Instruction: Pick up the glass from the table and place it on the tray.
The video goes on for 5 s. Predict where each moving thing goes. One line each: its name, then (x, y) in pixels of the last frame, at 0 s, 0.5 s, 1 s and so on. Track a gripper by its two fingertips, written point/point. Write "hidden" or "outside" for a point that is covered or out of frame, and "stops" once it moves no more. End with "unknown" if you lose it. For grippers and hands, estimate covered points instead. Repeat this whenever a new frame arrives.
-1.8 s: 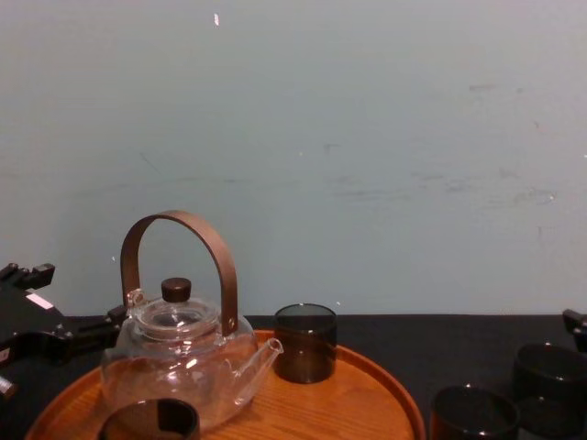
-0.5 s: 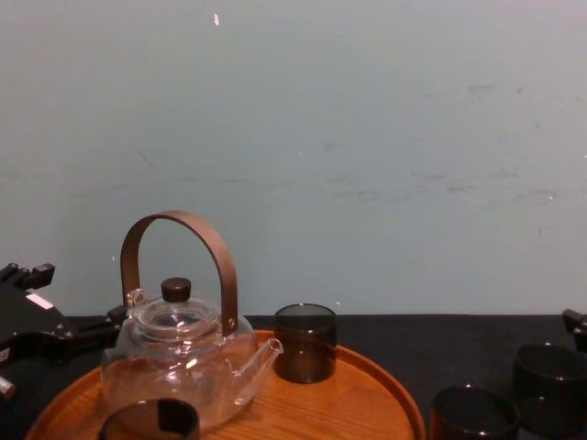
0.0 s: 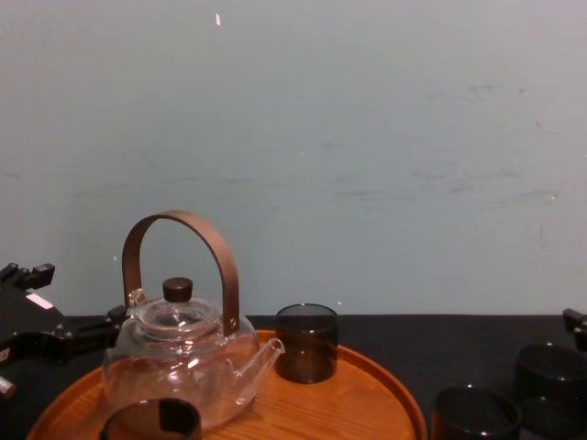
right gripper: (568, 320)/(585, 298) (557, 338)/(585, 312) (530, 392)/(577, 355) (505, 437)/(566, 393) (479, 438)/(541, 402) (458, 438)/(520, 407) (446, 438)/(509, 408) (433, 438)/(495, 406) (427, 438)/(486, 404) stops

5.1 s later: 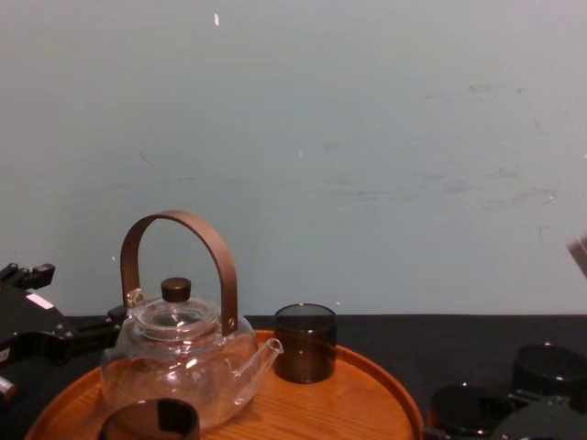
smoky glass cup: (471, 424) (465, 408) (407, 404) (352, 407) (324, 417) (314, 428) (309, 433) stops
right gripper: (427, 438)/(484, 405) (423, 419)/(480, 383) (362, 417)/(420, 379) (305, 424)/(367, 383) (278, 437)/(340, 394) (266, 438)/(329, 411) (260, 438)/(324, 419) (257, 438)/(326, 417) (289, 413)/(357, 380) (343, 392)/(409, 350) (449, 411)/(513, 373)

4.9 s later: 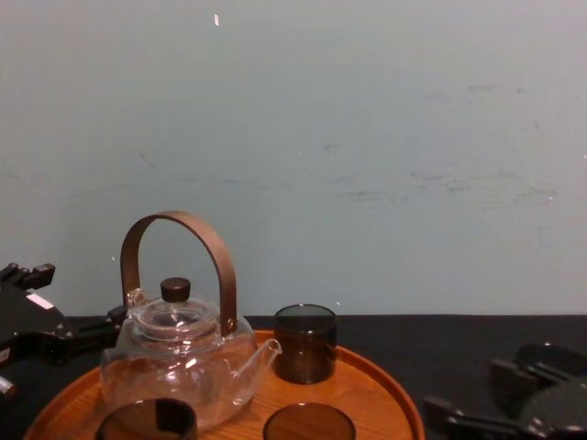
smoky glass cup: (551, 390) (551, 390) (551, 390) (551, 390) (551, 390) (551, 390) (550, 390) (550, 390) (552, 389) (548, 379) (532, 368)
right gripper: (429, 411)/(494, 373) (529, 412)/(585, 375) (532, 402)/(585, 367) (535, 392)/(585, 359) (537, 382)/(585, 351) (523, 378)/(583, 350) (514, 373)/(574, 347) (511, 372)/(570, 346) (514, 370)/(569, 349) (510, 359)/(565, 339) (494, 347)/(550, 328)

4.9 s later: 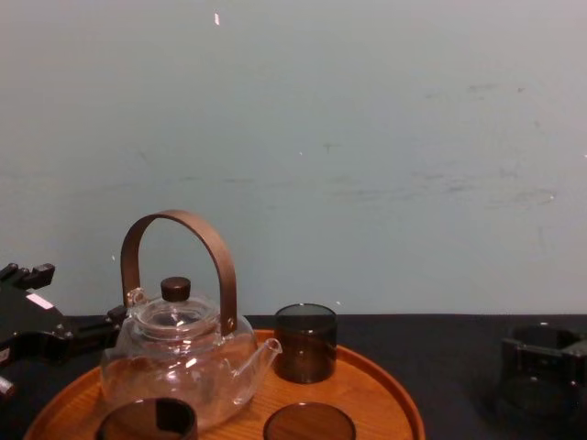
smoky glass cup: (544, 371) (483, 355) (435, 348) (407, 356) (379, 364) (372, 368) (363, 368) (361, 374) (361, 380) (360, 385) (356, 392)
right gripper: (506, 350)/(562, 331) (446, 336)/(500, 318) (398, 332)/(452, 313) (371, 340)/(425, 320) (344, 349)/(397, 327) (335, 353)/(389, 331) (327, 354)/(380, 333) (325, 359)/(377, 338) (324, 365)/(376, 344) (323, 369)/(377, 346) (322, 367)/(381, 342)

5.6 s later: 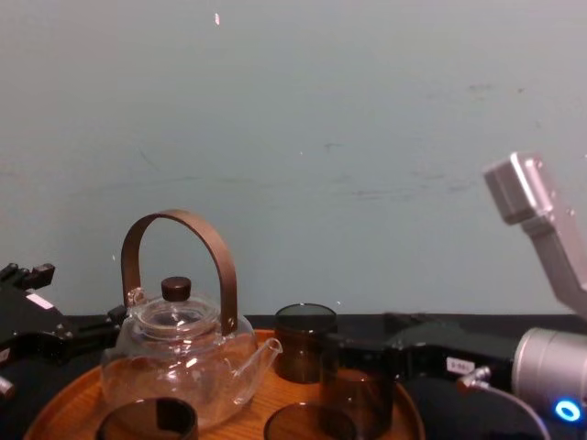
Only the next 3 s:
right gripper: (326, 346)/(388, 323) (374, 293)/(433, 272) (453, 292)/(513, 273) (498, 302)/(554, 282) (535, 309)/(585, 289) (538, 311)/(585, 291) (542, 313)/(585, 293)

